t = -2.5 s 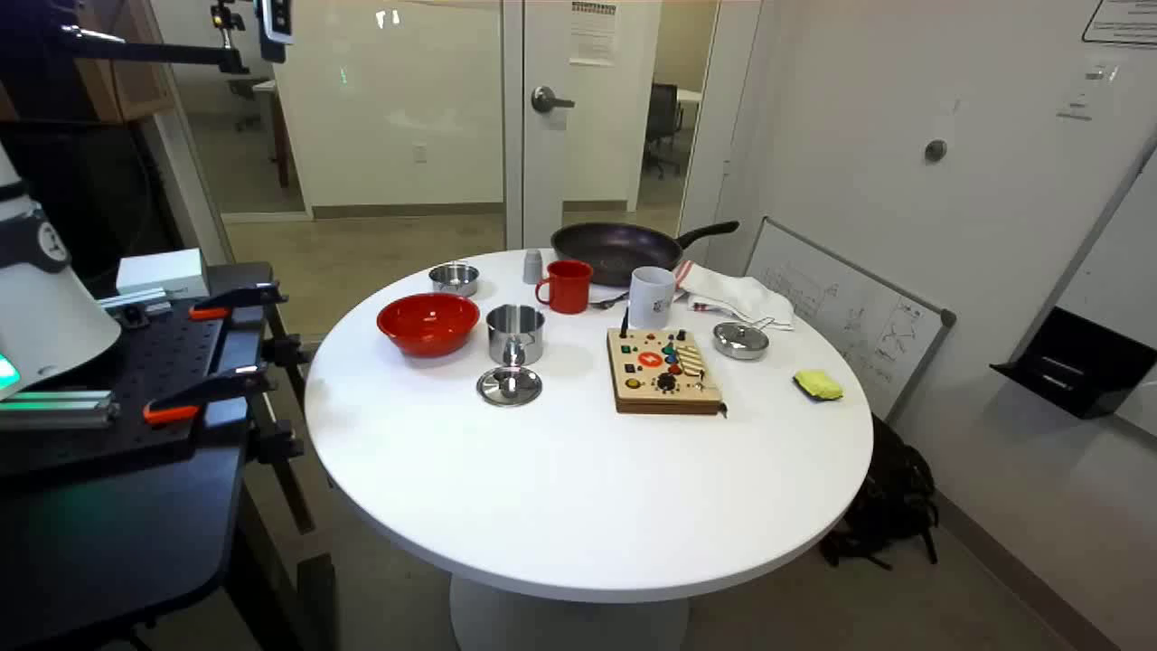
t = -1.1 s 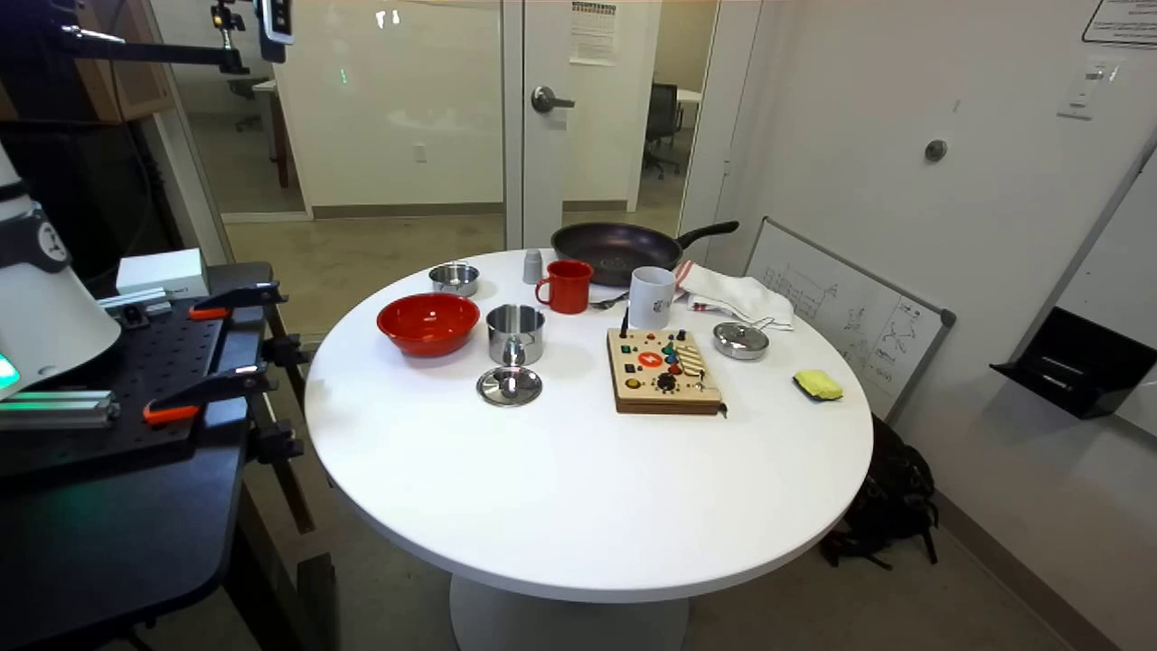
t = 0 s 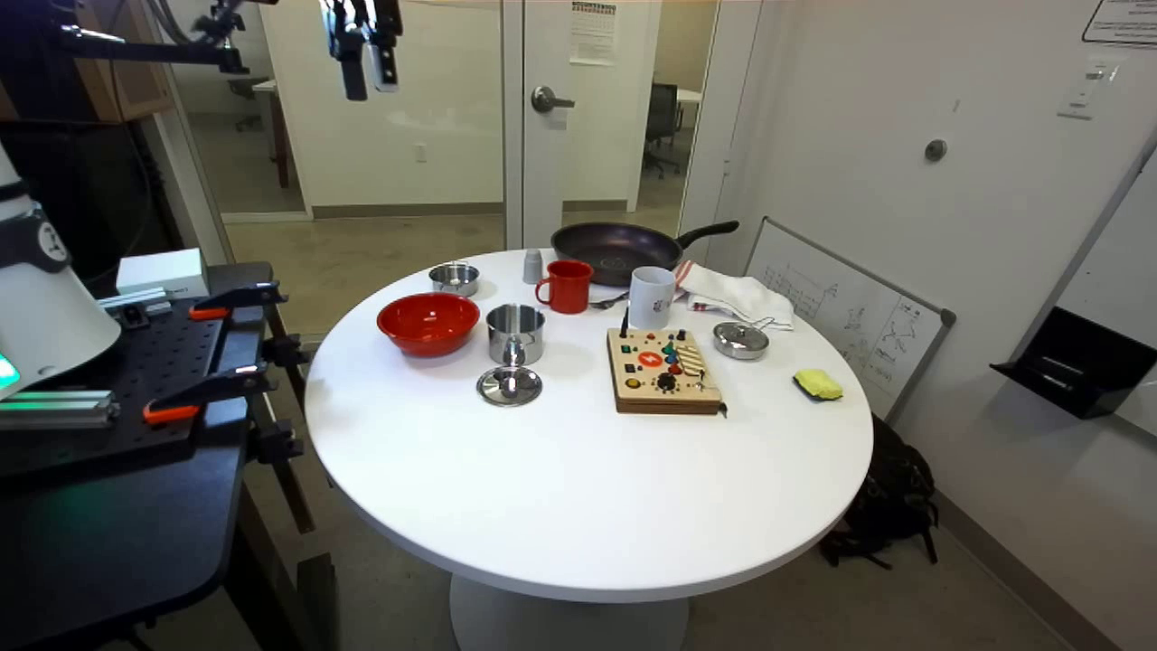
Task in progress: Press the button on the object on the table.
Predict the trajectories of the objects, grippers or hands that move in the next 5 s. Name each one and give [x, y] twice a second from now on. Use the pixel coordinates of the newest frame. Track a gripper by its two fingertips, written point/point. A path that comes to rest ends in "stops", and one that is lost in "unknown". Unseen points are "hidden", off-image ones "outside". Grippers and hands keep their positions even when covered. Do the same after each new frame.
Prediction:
gripper: [390, 91]/[362, 102] [454, 131]/[418, 138] [461, 132]/[427, 140] [527, 193]/[488, 190] [588, 232]/[545, 222] [651, 255]/[611, 248] [661, 259]/[622, 253] [661, 259]/[622, 253] [685, 270]/[633, 266] [693, 280]/[637, 276] [656, 297]/[605, 292]

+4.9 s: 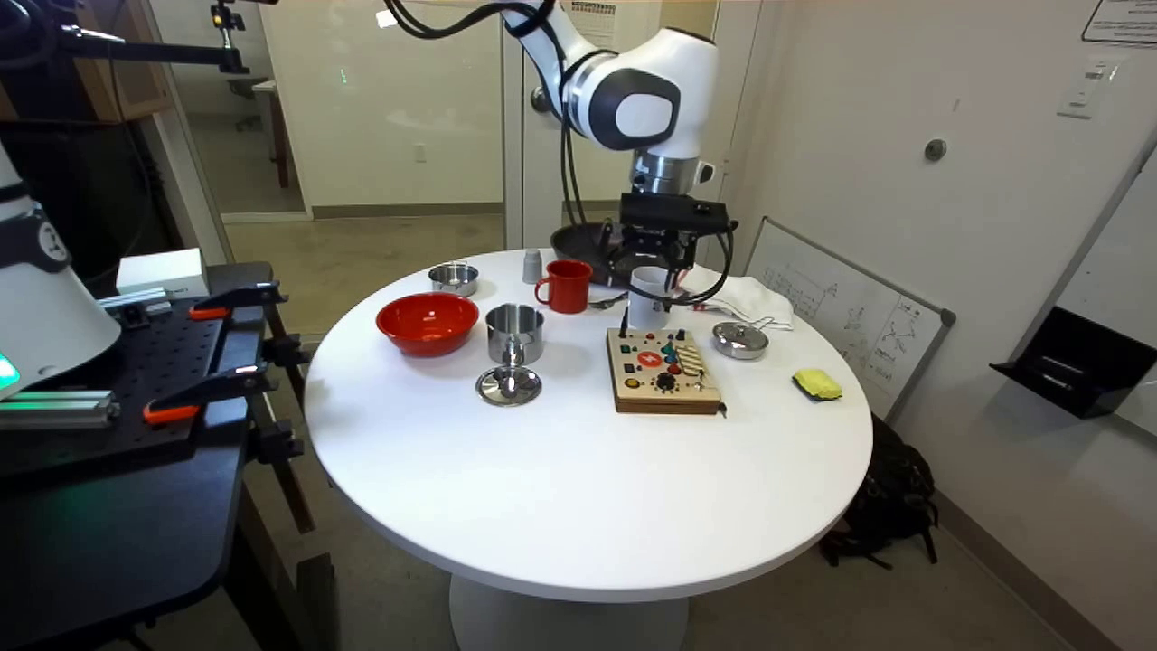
gripper: [667, 292]/[614, 287] [666, 305]/[616, 302] [697, 309]/[647, 311] [701, 317]/[652, 319] [691, 311]/[666, 312] [672, 314]/[670, 314] [666, 318]/[663, 317] [659, 326]/[656, 325] stops

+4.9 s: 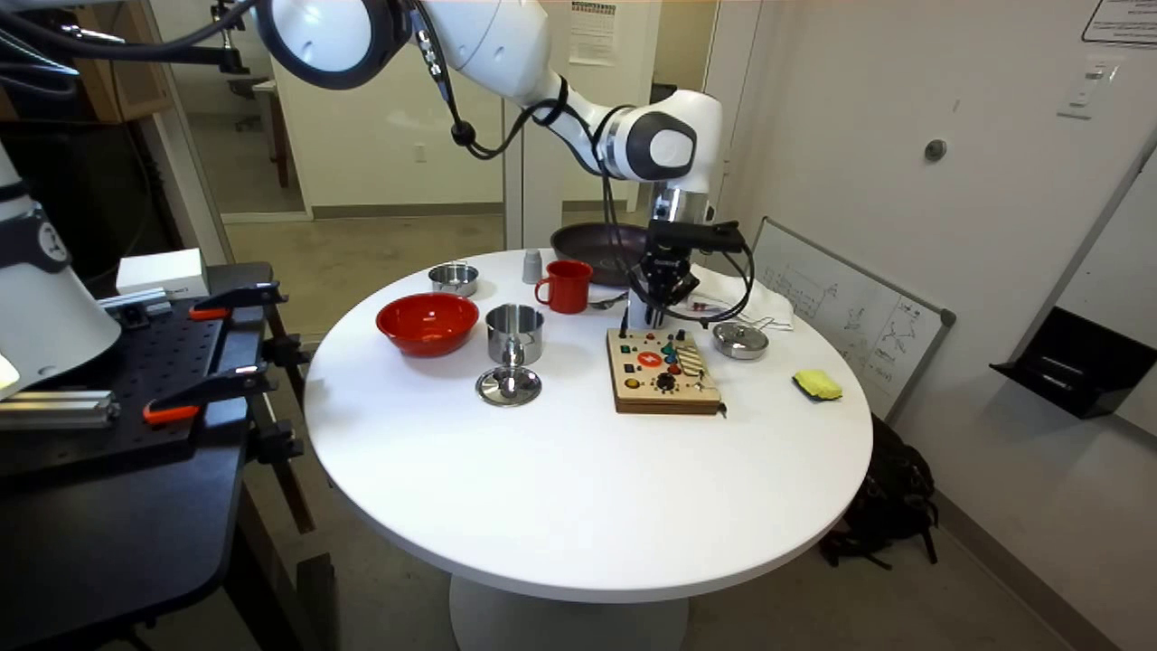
gripper: [655, 329]/[653, 328] [656, 328]/[653, 328] [656, 328]/[653, 328] [654, 331]/[651, 331] [653, 334]/[650, 334] [652, 337]/[649, 337] [654, 339]/[651, 338] [655, 339]/[653, 339] [657, 339]/[654, 339] [689, 296]/[687, 296] [692, 243]/[690, 243]

